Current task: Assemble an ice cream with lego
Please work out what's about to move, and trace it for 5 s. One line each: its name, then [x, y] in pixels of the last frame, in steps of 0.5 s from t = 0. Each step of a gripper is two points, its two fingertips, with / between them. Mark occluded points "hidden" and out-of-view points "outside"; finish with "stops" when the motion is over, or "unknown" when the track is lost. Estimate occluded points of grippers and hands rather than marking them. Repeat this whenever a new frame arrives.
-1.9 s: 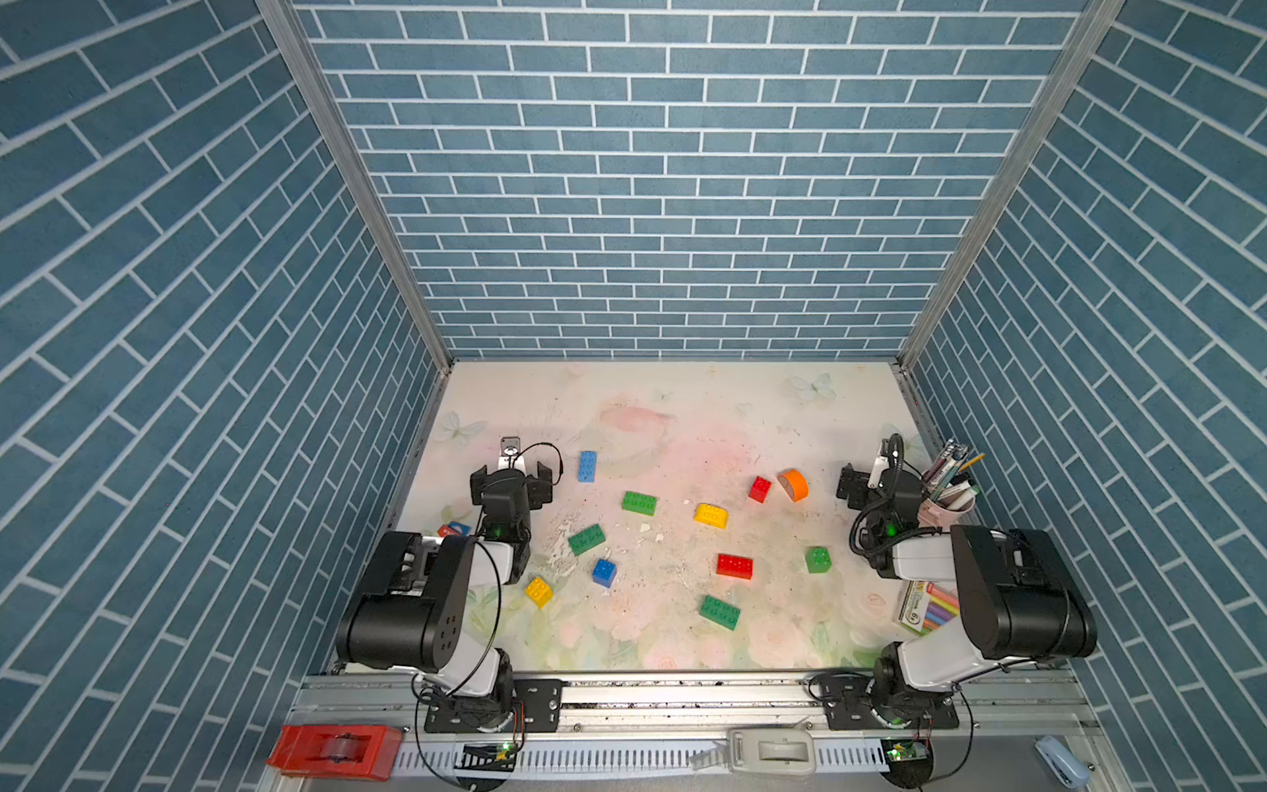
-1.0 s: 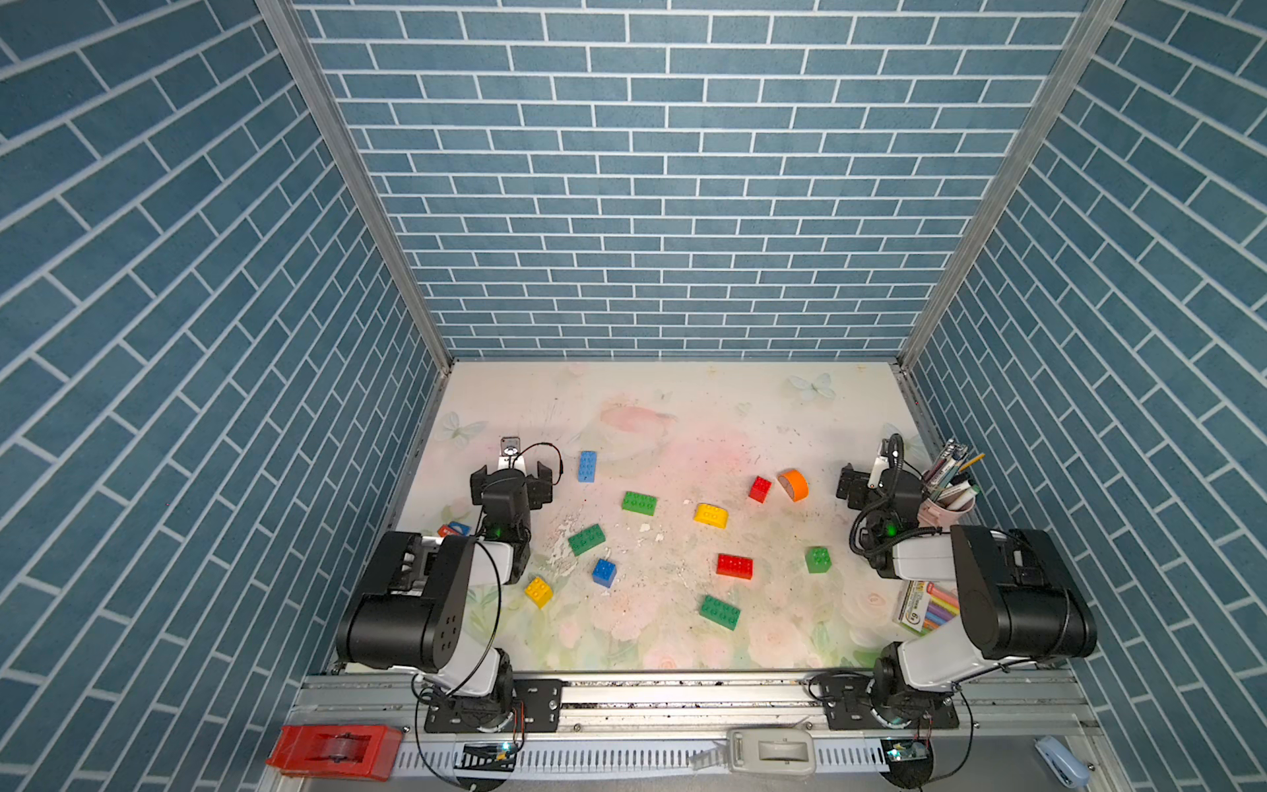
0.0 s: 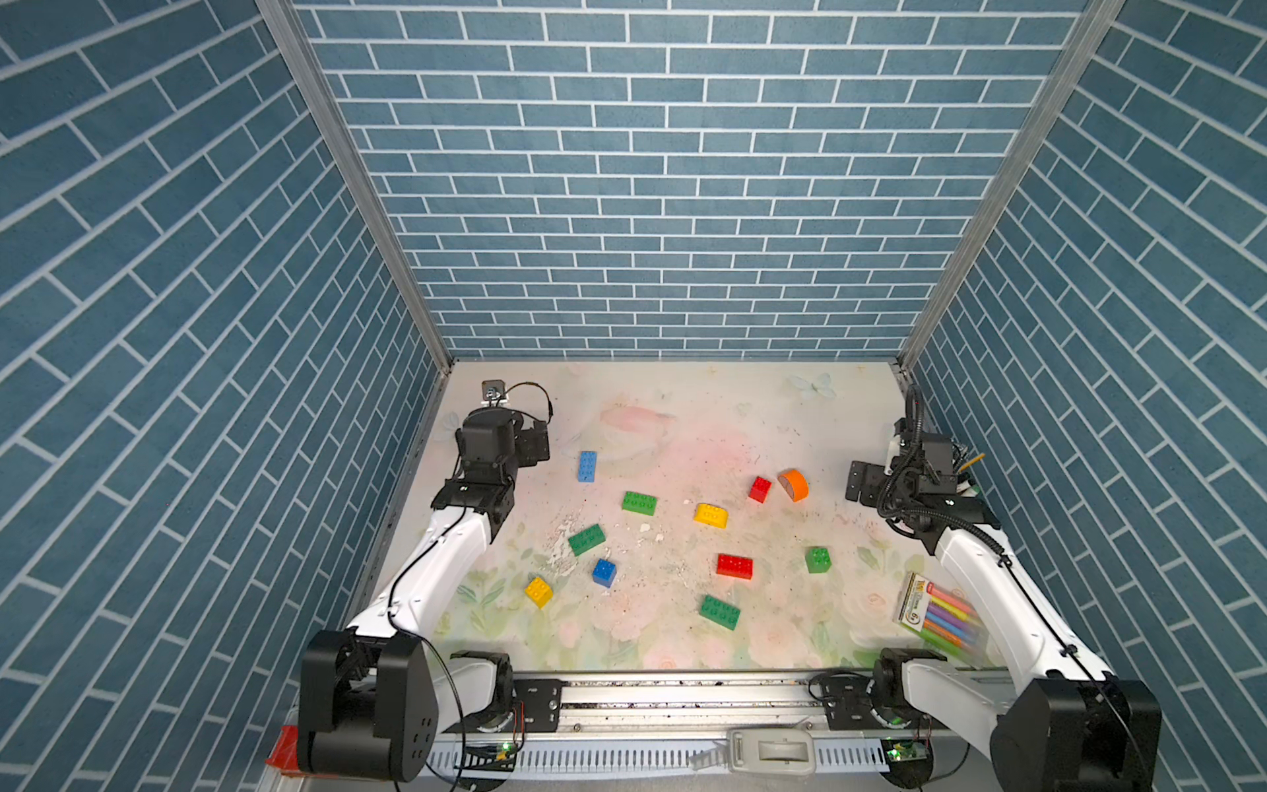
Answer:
small green square brick: [818, 558] [818, 558] [814, 557] [800, 552] [784, 541] [772, 533] stops
small red square brick: [760, 489] [760, 489] [760, 489] [760, 489] [760, 489] [760, 489] [760, 489] [760, 489] [762, 489] [773, 498] [784, 515]
robot's left gripper: [482, 428]/[536, 423] [563, 434]/[613, 437] [586, 445]/[634, 447] [586, 447]/[634, 449] [584, 455]/[632, 456] stops
robot's right gripper: [850, 472]/[901, 482] [815, 535]/[856, 547] [801, 551]/[832, 556] [791, 547]/[807, 548] [765, 531]/[780, 531] [753, 518]/[786, 519] [746, 476]/[776, 482] [750, 477]/[776, 485] [753, 482]/[773, 488] [761, 488]/[776, 492] [779, 505]/[795, 506]

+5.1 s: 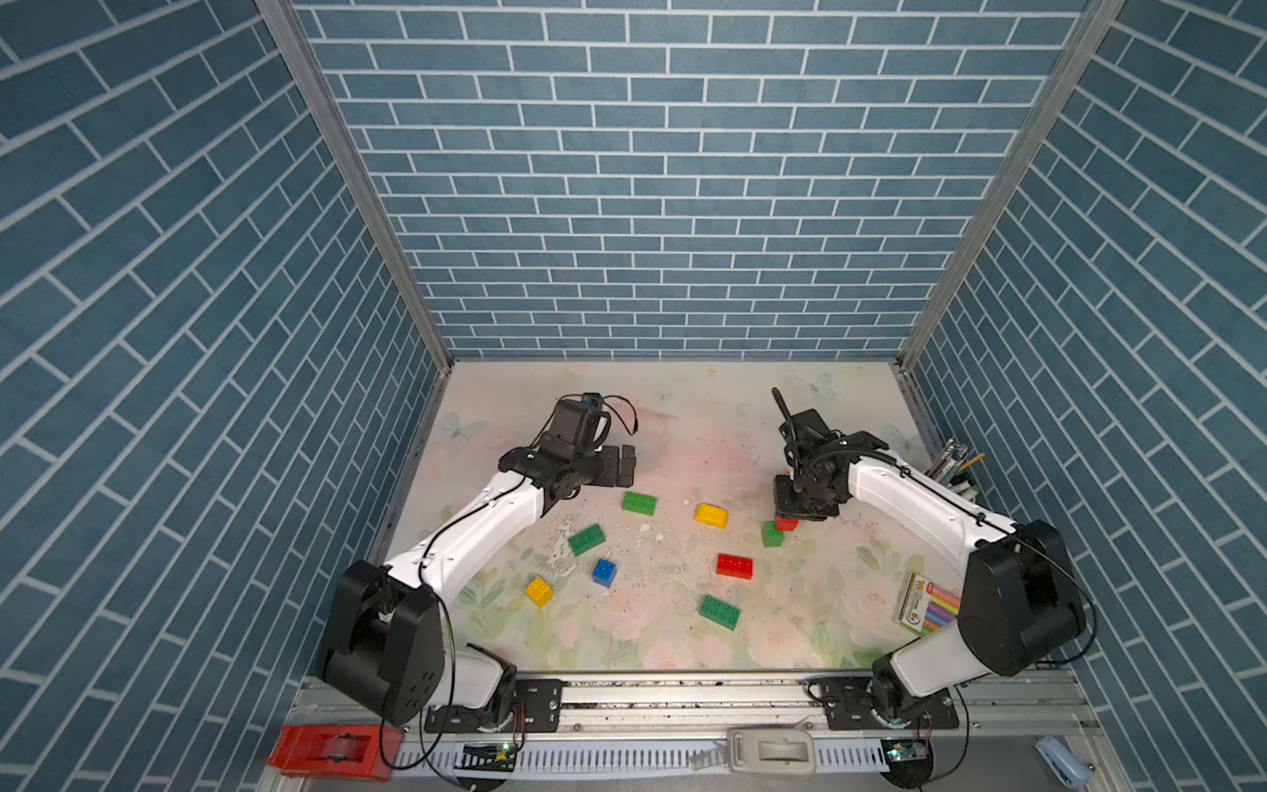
small green square brick: [772, 533] [772, 533] [772, 533] [772, 533] [759, 520] [746, 501] [747, 502] [748, 503] hidden hidden hidden
small red square brick: [786, 519] [778, 523] [778, 525] [776, 526] [763, 512] [750, 493] [751, 494] [752, 495] hidden hidden hidden
robot's right gripper: [778, 512]/[794, 513] [769, 517]/[786, 517] [769, 521]/[785, 521] [767, 524]/[783, 523] [753, 506]/[769, 506] [740, 487]/[756, 487] [742, 487]/[757, 487] [742, 491]/[761, 491] [740, 495]/[777, 498] [735, 537]/[777, 545] [716, 560]/[757, 568]

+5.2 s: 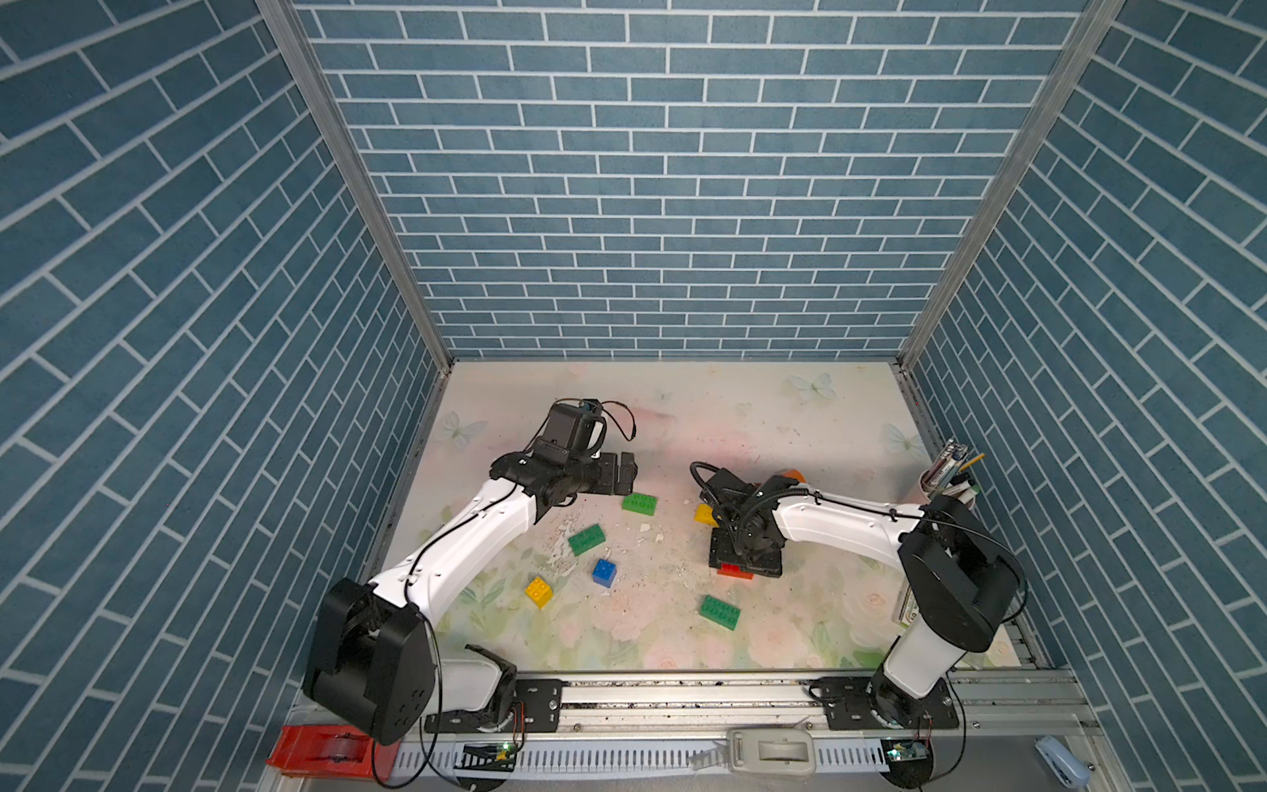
long red brick: [734, 566] [744, 546] [754, 519] [762, 495] stops
robot's left gripper: [589, 467]/[636, 470] [588, 469]/[635, 472] [593, 471]/[639, 473] [611, 480]/[654, 481] stops
robot's right gripper: [717, 564]/[757, 571] [723, 564]/[756, 569] [733, 521]/[768, 523] [743, 497]/[776, 496] stops

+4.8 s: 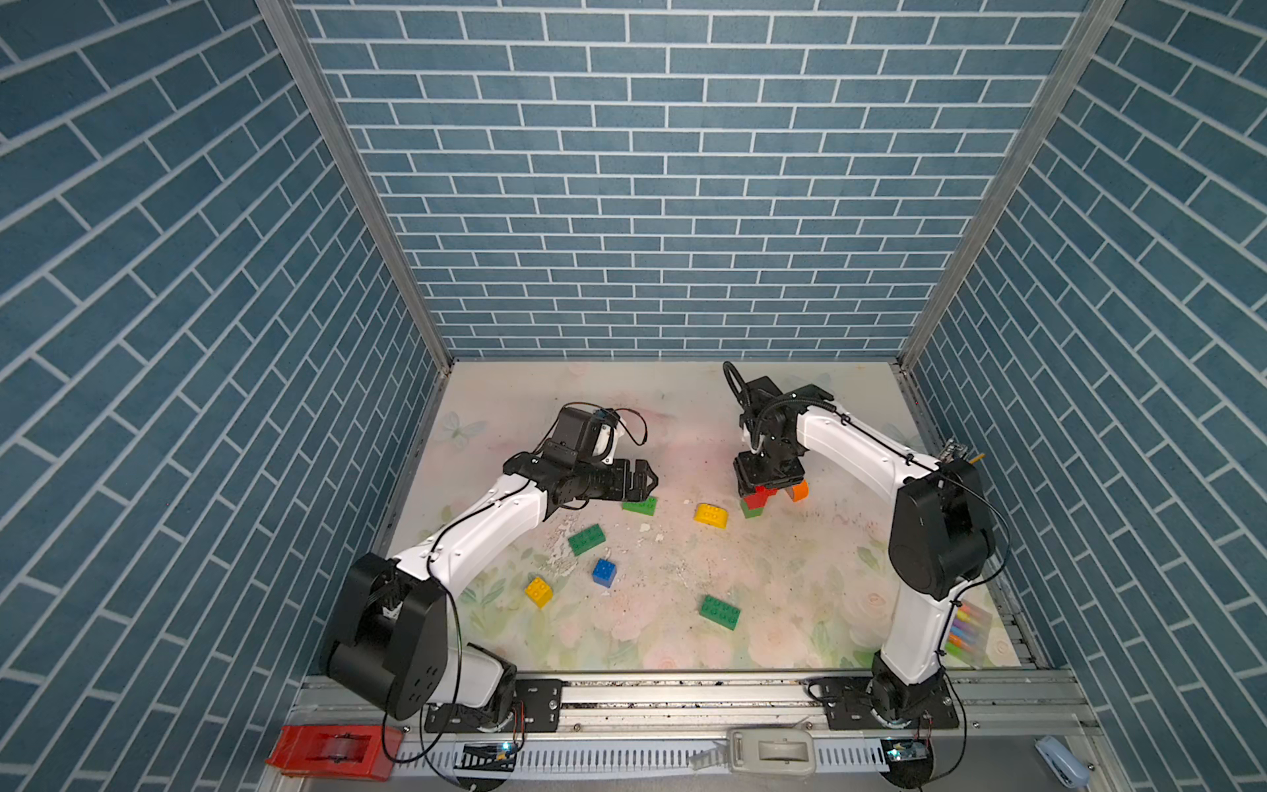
long dark green brick: [719, 612] [719, 612] [719, 612] [719, 612] [719, 612] [719, 612] [719, 612] [719, 612] [719, 613] [731, 590] [757, 529]
robot's left gripper: [614, 480]/[657, 481] [613, 481]/[656, 483] [610, 480]/[654, 481] [607, 479]/[651, 481] [604, 479]/[649, 481] [601, 482]/[646, 485] [598, 485]/[643, 488] [596, 492]/[641, 495] stops
robot's right gripper: [744, 494]/[773, 487] [742, 495]/[772, 491] [743, 490]/[775, 490] [743, 490]/[774, 489] [738, 492]/[780, 490] [746, 492]/[797, 496] [717, 553]/[767, 563] [706, 590]/[751, 608] [701, 603]/[744, 621] [707, 600]/[741, 615] [734, 524]/[770, 536]

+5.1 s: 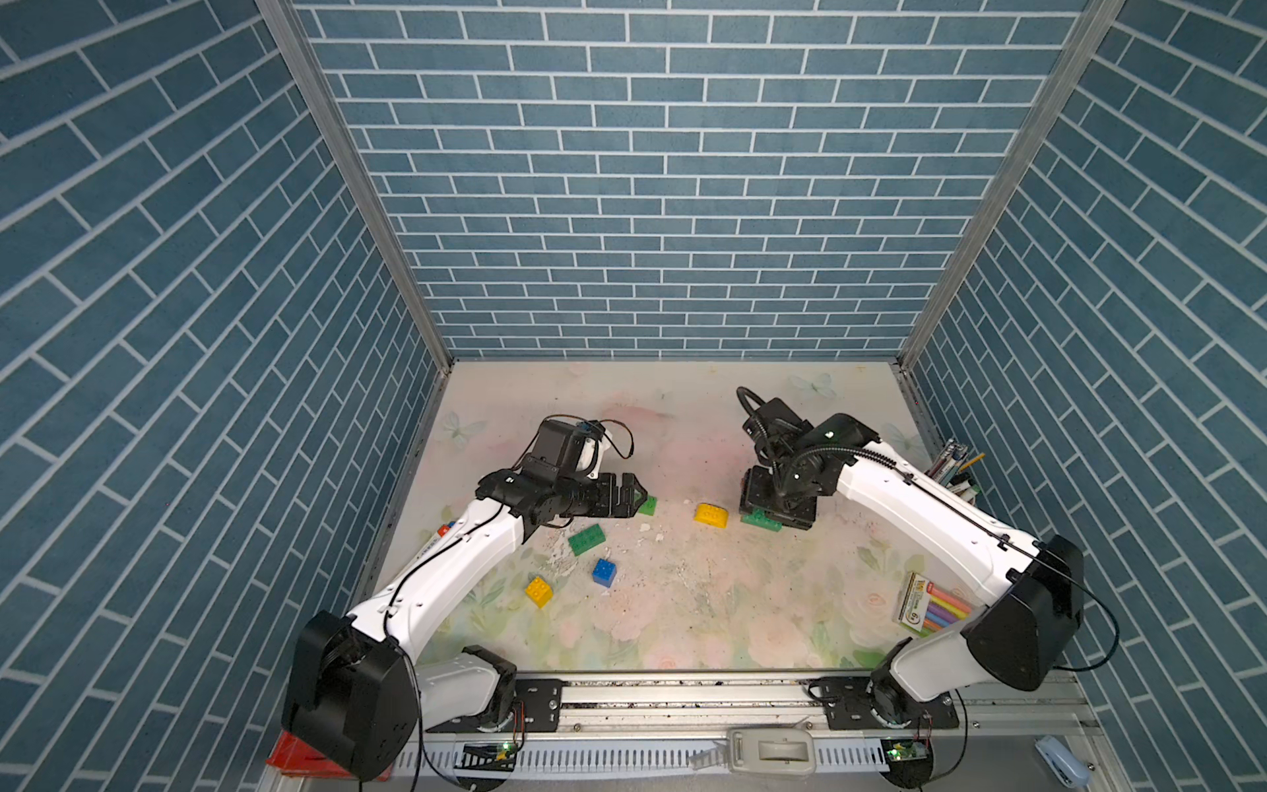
long dark green brick: [762, 517] [773, 485] [768, 475] [768, 477] stops
robot's right gripper: [742, 511]/[778, 522] [755, 482]/[789, 485] [748, 473]/[781, 473] [749, 475]/[782, 475] [746, 479]/[778, 478] stops

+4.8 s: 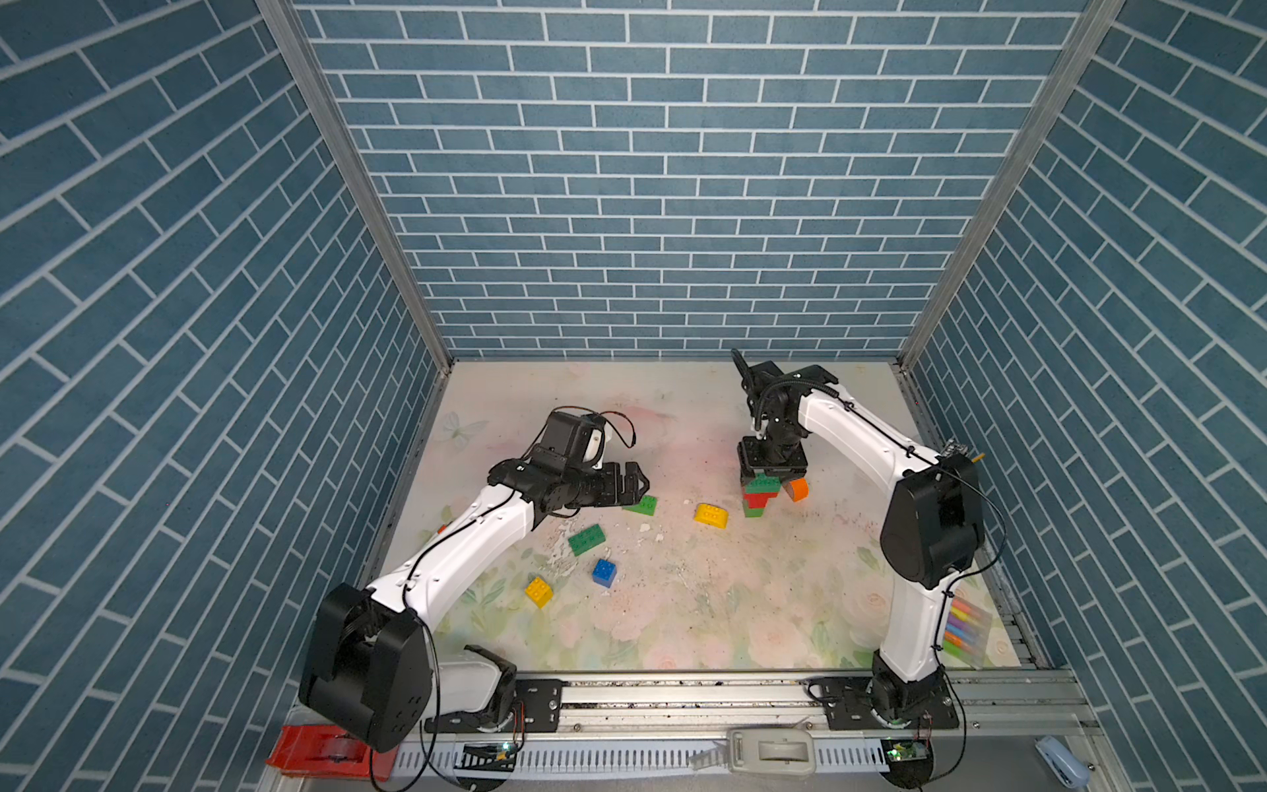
robot's right gripper: [744, 485]/[777, 484] [743, 488]/[775, 486] [742, 489]/[775, 489] [742, 486]/[775, 486] [742, 484]/[775, 485] [742, 484]/[776, 485] [741, 483]/[780, 484] [743, 463]/[790, 465] [791, 454]/[831, 455] [787, 465]/[814, 462] [783, 477]/[807, 474]

